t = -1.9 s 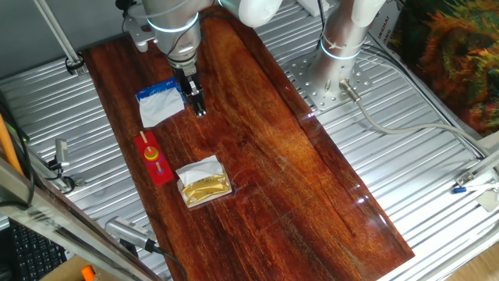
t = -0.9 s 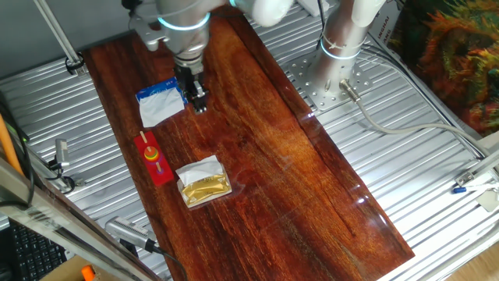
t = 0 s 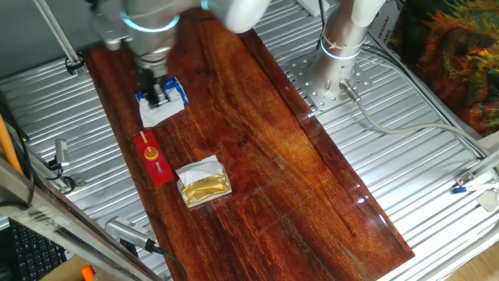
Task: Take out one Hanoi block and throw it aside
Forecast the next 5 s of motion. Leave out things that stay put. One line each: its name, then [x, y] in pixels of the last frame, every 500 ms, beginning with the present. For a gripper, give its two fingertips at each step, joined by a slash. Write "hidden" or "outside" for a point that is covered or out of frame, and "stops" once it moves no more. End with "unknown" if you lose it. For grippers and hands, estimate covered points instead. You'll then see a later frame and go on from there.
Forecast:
gripper: [152, 106]/[152, 106] [133, 122]/[133, 122] [130, 131]/[130, 131] [131, 135]/[131, 135] [134, 140]/[132, 134] [138, 144]/[131, 124] [139, 147]/[130, 121] [145, 150]/[138, 129] [152, 153]/[146, 131] [155, 152]/[148, 131] [149, 152]/[143, 130]

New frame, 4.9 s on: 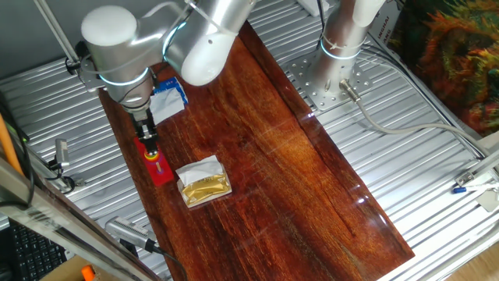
gripper: [153, 152]/[146, 130] [149, 150]/[144, 134] [149, 150]/[144, 134] [149, 150]/[144, 134] [149, 150]/[144, 134] [149, 150]/[144, 134] [149, 148]/[144, 137] [147, 142]/[147, 142] [142, 145]/[142, 145] [137, 148]/[137, 148] [139, 149]/[138, 147]

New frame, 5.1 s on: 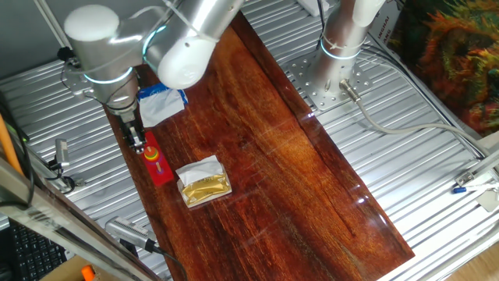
gripper: [140, 151]/[138, 147] [146, 157]/[140, 143] [151, 161]/[140, 135] [151, 160]/[142, 139] [149, 157]/[144, 145] [149, 157]/[145, 147] [148, 155]/[146, 148] [147, 150]/[144, 144] [149, 145]/[147, 139] [167, 129]/[164, 122] [174, 120]/[170, 114]

